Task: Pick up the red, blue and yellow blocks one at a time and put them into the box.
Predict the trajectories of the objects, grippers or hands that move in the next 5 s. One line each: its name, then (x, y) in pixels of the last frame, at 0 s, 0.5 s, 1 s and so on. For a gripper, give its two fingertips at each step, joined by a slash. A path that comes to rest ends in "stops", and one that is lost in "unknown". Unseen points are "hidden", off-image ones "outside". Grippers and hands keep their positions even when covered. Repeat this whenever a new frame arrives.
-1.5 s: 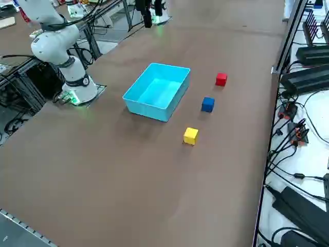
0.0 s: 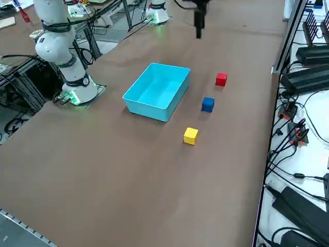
red block: (221, 79) (221, 79) (221, 79) (221, 79) (221, 79) (221, 79) (221, 79) (222, 80) (222, 79) (219, 75) (214, 66)
gripper: (199, 39)/(203, 29) (212, 57)/(214, 48) (219, 69)/(222, 59) (223, 78)/(227, 68) (222, 80)/(226, 70) (221, 81)/(225, 72) (221, 83)/(225, 74) (222, 84)/(225, 77) (223, 84)/(225, 77) (223, 78)/(226, 72) (213, 71)/(216, 64)

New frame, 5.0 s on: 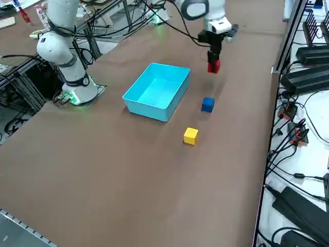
red block: (214, 66) (195, 68) (175, 70) (169, 75) (168, 81) (167, 83) stops
gripper: (213, 71)/(216, 64) (189, 68)/(193, 62) (171, 75)/(176, 68) (166, 81)/(170, 75) (164, 83)/(168, 76) (163, 82)/(169, 73) (168, 72)/(174, 63) (184, 79)/(190, 69) (202, 97)/(207, 87) (208, 104)/(212, 93) (208, 105)/(213, 94)

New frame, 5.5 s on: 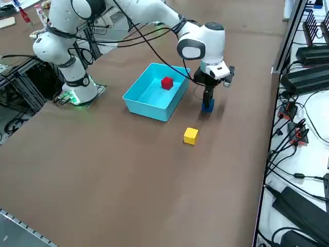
blue block: (208, 105) (208, 103) (209, 101) (200, 93) (181, 80) (167, 77) (157, 86) (154, 92) (152, 95) (152, 97) (151, 99)
gripper: (207, 109)/(211, 98) (206, 110)/(210, 99) (208, 108)/(210, 100) (202, 88)/(204, 80) (180, 71)/(183, 64) (164, 83)/(167, 75) (156, 90)/(159, 82) (151, 97)/(155, 90) (150, 100)/(154, 92) (151, 99)/(156, 88) (164, 83)/(169, 72)

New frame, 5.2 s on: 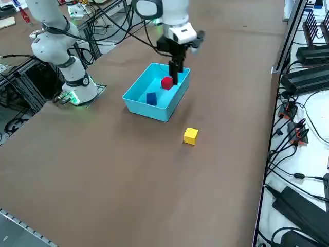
yellow block: (191, 136) (191, 136) (191, 136) (191, 136) (191, 136) (192, 133) (194, 126) (197, 120) (189, 103) (180, 86) (175, 86)
gripper: (175, 85)/(181, 73) (186, 111)/(193, 97) (189, 126)/(196, 111) (191, 135)/(196, 120) (192, 139)/(197, 124) (192, 143)/(196, 128) (192, 143)/(195, 132) (197, 128)/(201, 116) (192, 98)/(196, 87) (181, 88)/(186, 79) (169, 91)/(175, 83)

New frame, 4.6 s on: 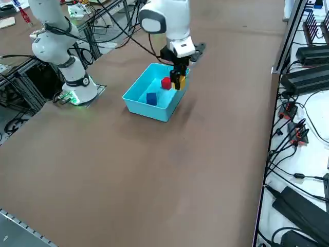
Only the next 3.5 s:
yellow block: (178, 82) (174, 88) (169, 93) (166, 97) (171, 98) stops
gripper: (178, 89)/(183, 80) (167, 92)/(172, 84) (164, 94)/(169, 86) (163, 95)/(169, 85) (169, 84)/(175, 73) (169, 49)/(177, 39) (165, 33)/(174, 23) (157, 41)/(167, 29)

